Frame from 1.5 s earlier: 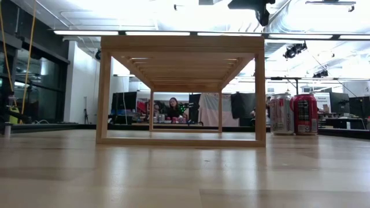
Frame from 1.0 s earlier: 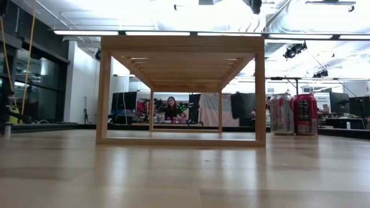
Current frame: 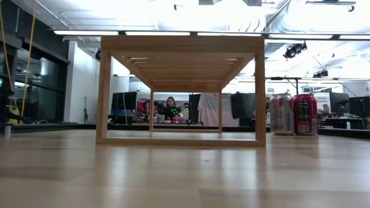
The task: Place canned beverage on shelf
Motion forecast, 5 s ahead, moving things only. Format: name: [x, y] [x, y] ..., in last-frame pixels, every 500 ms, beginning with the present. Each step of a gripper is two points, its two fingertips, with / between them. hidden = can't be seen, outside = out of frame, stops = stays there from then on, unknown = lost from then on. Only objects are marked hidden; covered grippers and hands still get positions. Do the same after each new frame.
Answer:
red soda can: hidden hidden [182, 1] [188, 4] [194, 6] [212, 11] [225, 17] [214, 29] hidden hidden hidden
robot's left gripper: outside outside outside outside outside [130, 9]/outside outside outside stops
robot's right gripper: outside outside outside/[174, 14] outside/[173, 4] [196, 1]/[193, 18] [255, 17]/[249, 33] [216, 13]/[221, 29] [209, 40]/[218, 50] [204, 54]/[214, 63] [203, 56]/[215, 65] [204, 56]/[215, 66]

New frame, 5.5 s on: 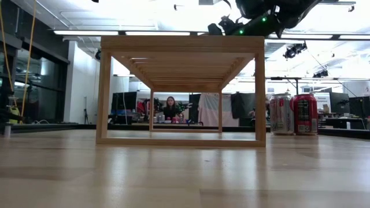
robot's right gripper: [199, 57]/[210, 64] [200, 56]/[212, 63] [200, 58]/[212, 64] [202, 60]/[214, 66] [202, 59]/[214, 66] [201, 58]/[215, 66] [203, 62]/[217, 69] [221, 55]/[234, 62] [225, 52]/[238, 58] [230, 57]/[231, 57] [224, 58]/[224, 58]

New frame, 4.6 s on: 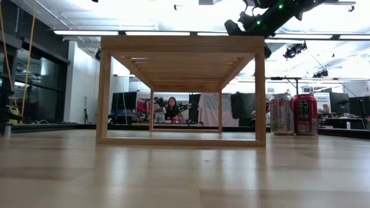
robot's right gripper: [227, 58]/[228, 59] [223, 57]/[223, 57] [220, 55]/[220, 55] [235, 38]/[235, 38] outside outside outside outside/[231, 2] outside/[232, 2] [285, 48]/[310, 46] [295, 83]/[325, 83]

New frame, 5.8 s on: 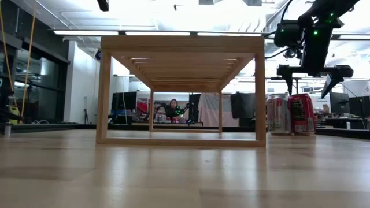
red soda can: [302, 114] [302, 114] [302, 114] [302, 114] [303, 113] [301, 93] [271, 31] hidden hidden hidden hidden
silver soda can: [279, 114] [279, 114] [278, 114] [277, 114] [276, 114] [274, 114] [271, 114] stops
robot's right gripper: [292, 95]/[321, 98] [293, 92]/[322, 95] [284, 91]/[312, 96] [288, 101]/[317, 102] [292, 106]/[317, 105] [291, 81]/[310, 83] [260, 12]/[271, 22] [231, 38]/[238, 40] [223, 45]/[231, 48] [218, 44]/[227, 49] [216, 47]/[225, 51]

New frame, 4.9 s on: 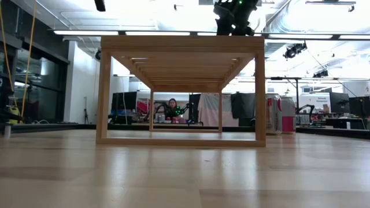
robot's right gripper: [216, 47]/[225, 51] [215, 47]/[225, 52] [213, 45]/[224, 51] [215, 38]/[225, 44] [231, 24]/[239, 31] [258, 29]/[263, 38] outside outside stops

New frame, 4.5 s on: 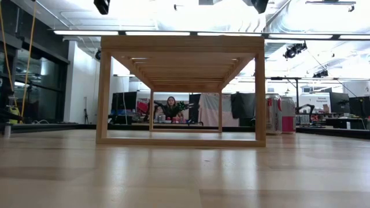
robot's right gripper: outside outside outside outside outside outside outside outside outside outside outside/[236, 1]

